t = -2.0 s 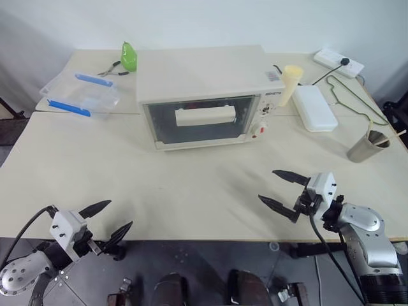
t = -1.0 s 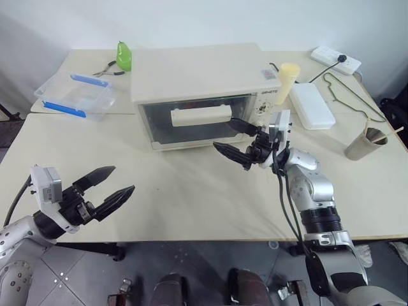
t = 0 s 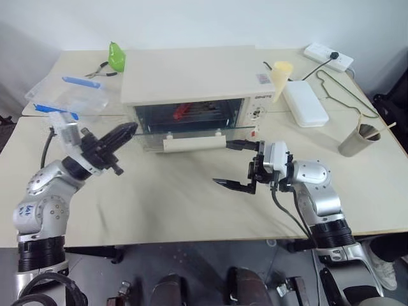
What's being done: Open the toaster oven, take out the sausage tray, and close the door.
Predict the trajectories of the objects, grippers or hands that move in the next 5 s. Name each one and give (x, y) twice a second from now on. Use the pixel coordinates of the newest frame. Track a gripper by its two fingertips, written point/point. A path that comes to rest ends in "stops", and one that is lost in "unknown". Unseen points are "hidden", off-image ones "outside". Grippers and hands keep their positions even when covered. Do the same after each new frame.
glass toaster oven door: (193, 140) (200, 159) (199, 168) (196, 171) (193, 174) (191, 174) stops
left gripper: (136, 123)/(138, 126) (159, 150)/(161, 152) (155, 157)/(162, 162) (140, 154)/(155, 164) (125, 150)/(149, 165) (123, 139)/(149, 157) (124, 124)/(150, 140) (131, 124)/(154, 143) (131, 126)/(154, 145) (131, 128)/(154, 146) (133, 122)/(155, 140)
right gripper: (222, 143)/(212, 179) (261, 171)/(252, 201) (258, 157)/(250, 183) (227, 134)/(223, 154) (196, 111)/(196, 125) (187, 115)/(189, 120) (183, 117)/(184, 122) (185, 126)/(186, 131) (185, 122)/(186, 127) (185, 119)/(186, 123) (186, 122)/(187, 125)

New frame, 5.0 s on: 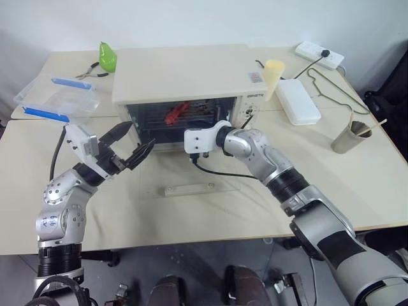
glass toaster oven door: (189, 173) (191, 172) (196, 172) (200, 173) (202, 172) (201, 171) stops
metal baking tray: (181, 115) (186, 128) (192, 134) (197, 137) (200, 142) (202, 151) (203, 153) (201, 152) (192, 156) (175, 168) (131, 194)
red sausage: (177, 112) (182, 130) (189, 136) (193, 139) (197, 144) (200, 153) (201, 156) (199, 154) (194, 159) (185, 172) (143, 193)
left gripper: (133, 122)/(155, 140) (134, 120)/(154, 138) (137, 123)/(156, 141) (140, 128)/(157, 147) (146, 129)/(160, 148) (148, 116)/(163, 135) (156, 128)/(165, 141) (171, 154)/(167, 160) (164, 163)/(163, 167) (148, 178)/(145, 182) (105, 212)/(105, 216)
right gripper: (186, 122)/(187, 126) (192, 142)/(193, 145) (199, 150)/(200, 153) (205, 153)/(206, 156) (209, 157)/(210, 161) (212, 166)/(214, 170) (214, 169)/(216, 172) (213, 166)/(215, 170) (217, 161)/(216, 175) (229, 153)/(224, 187) (256, 170)/(254, 178)

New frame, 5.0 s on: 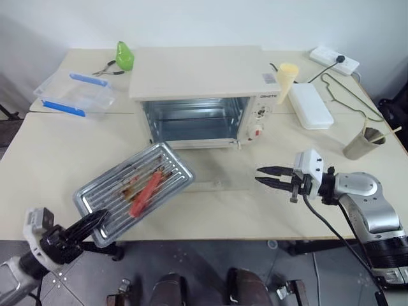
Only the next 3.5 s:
glass toaster oven door: (198, 170) (196, 171) (192, 159) (197, 122) (194, 122) (198, 122) stops
metal baking tray: (135, 194) (82, 196) (78, 194) (89, 191) (143, 196) (194, 188) (223, 185) (224, 191)
red sausage: (146, 193) (100, 191) (97, 189) (107, 186) (157, 196) (200, 205) (229, 183) (229, 190)
left gripper: (107, 211)/(107, 215) (71, 224)/(73, 228) (71, 222)/(73, 226) (78, 217)/(80, 221) (119, 214)/(117, 219) (161, 195)/(159, 198) (196, 185)/(193, 188) (200, 184)/(193, 187)
right gripper: (256, 170)/(255, 178) (247, 180)/(247, 181) (236, 167)/(236, 169) (237, 126)/(237, 128) (261, 161)/(258, 193) (294, 177)/(285, 208) (300, 182)/(287, 212) (302, 180)/(286, 210)

